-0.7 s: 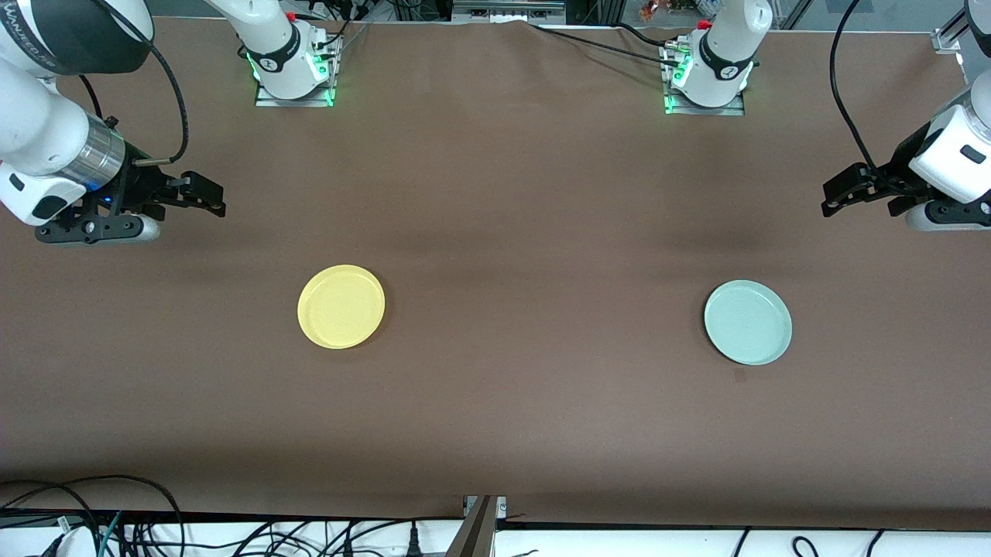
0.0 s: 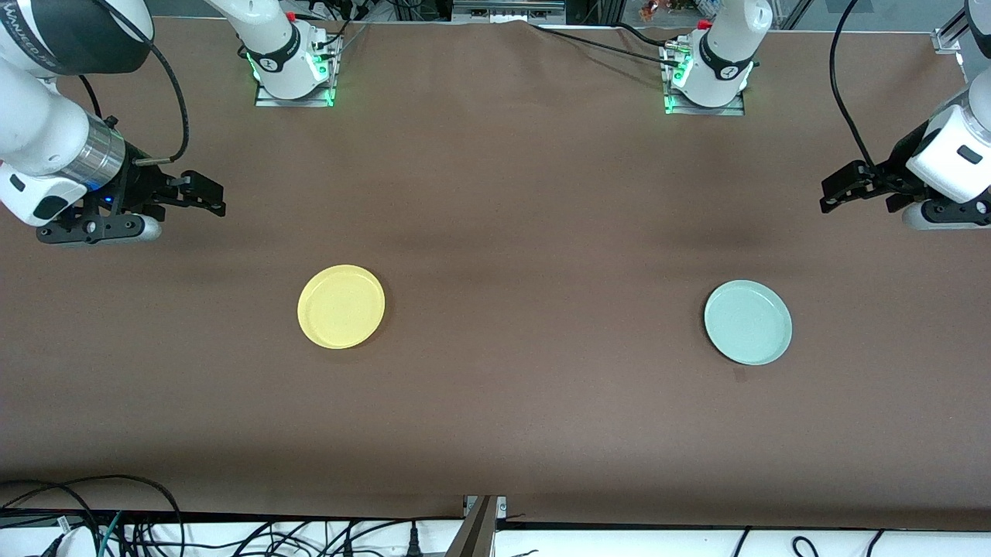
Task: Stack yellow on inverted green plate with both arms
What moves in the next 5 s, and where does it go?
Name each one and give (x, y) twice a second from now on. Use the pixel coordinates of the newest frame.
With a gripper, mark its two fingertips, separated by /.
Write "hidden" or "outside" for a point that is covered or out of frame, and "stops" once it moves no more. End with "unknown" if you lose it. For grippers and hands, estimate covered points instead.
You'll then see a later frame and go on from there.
pale green plate: (748, 322) (748, 322) (748, 322) (748, 322) (748, 322) (749, 328) (742, 332) (716, 317) (680, 301) (656, 291) (633, 292)
robot's left gripper: (823, 206)/(884, 205) (815, 232)/(869, 244) (794, 313)/(837, 336) (771, 332)/(808, 356) (773, 338)/(792, 352) (785, 350)/(786, 351) (794, 363)/(796, 365) (752, 345)/(753, 346) (687, 308)/(688, 309) (662, 296)/(663, 296) (623, 281)/(631, 285)
robot's right gripper: (165, 216)/(220, 211) (165, 216)/(220, 211) (165, 216)/(220, 211) (164, 216)/(220, 211) (164, 216)/(219, 211) (164, 215)/(220, 210) (164, 215)/(219, 210) (167, 216)/(221, 211) (191, 241)/(242, 236) (243, 279)/(286, 276) (274, 303)/(314, 299)

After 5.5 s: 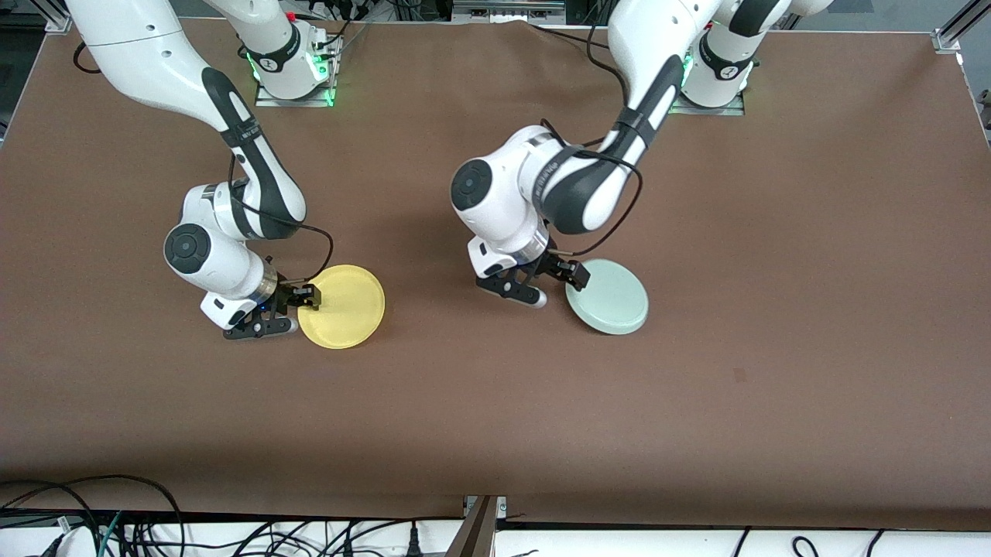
yellow plate: (341, 306) (343, 306) (350, 308) (364, 311) (467, 296) (539, 281) (611, 265) (619, 280) (617, 287) stops
robot's left gripper: (542, 273)/(580, 284) (603, 318)/(655, 323) (744, 310)/(806, 306) (823, 233)/(887, 231) (821, 212)/(883, 212) (823, 200)/(884, 200) (824, 200)/(885, 200) (823, 200)/(885, 200) (819, 200)/(880, 201) (819, 200)/(880, 201) (824, 182)/(886, 183)
robot's right gripper: (284, 310)/(314, 306) (295, 310)/(308, 308) (302, 312)/(304, 311) (319, 313)/(319, 313) (420, 290)/(421, 291) (532, 253)/(532, 253) (572, 251)/(573, 251) (578, 268)/(579, 268) (577, 272)/(578, 272) (566, 271)/(589, 277) (518, 280)/(558, 295)

